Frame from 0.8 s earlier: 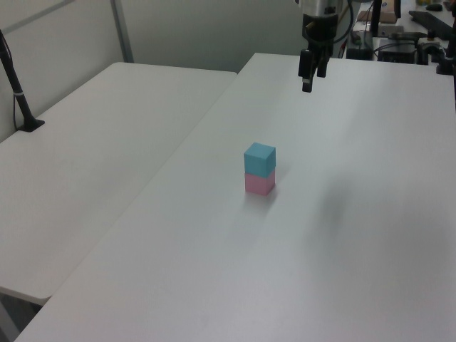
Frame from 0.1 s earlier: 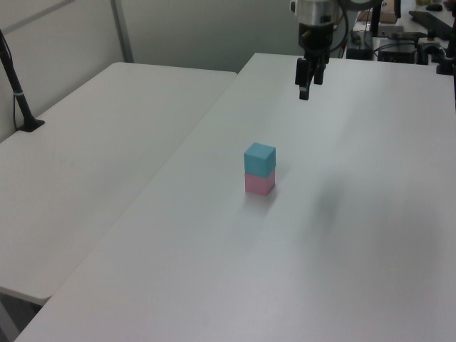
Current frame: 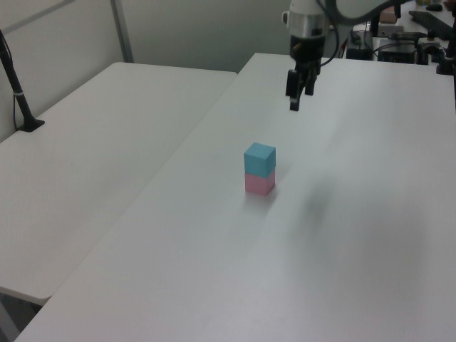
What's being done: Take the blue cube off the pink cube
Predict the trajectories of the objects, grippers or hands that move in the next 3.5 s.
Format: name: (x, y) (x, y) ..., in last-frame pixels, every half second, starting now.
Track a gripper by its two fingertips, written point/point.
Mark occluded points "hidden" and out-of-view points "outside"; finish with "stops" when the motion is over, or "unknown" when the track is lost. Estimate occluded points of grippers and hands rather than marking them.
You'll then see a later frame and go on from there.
blue cube: (260, 160) (259, 159) (259, 158) (258, 156) (265, 131) (284, 130) (291, 133) (291, 133)
gripper: (310, 94)/(297, 108) (284, 139)/(266, 155) (274, 156)/(260, 169) (271, 156)/(259, 167) (272, 129)/(262, 139) (295, 120)/(285, 134) (289, 108)/(277, 124) (302, 88)/(288, 104)

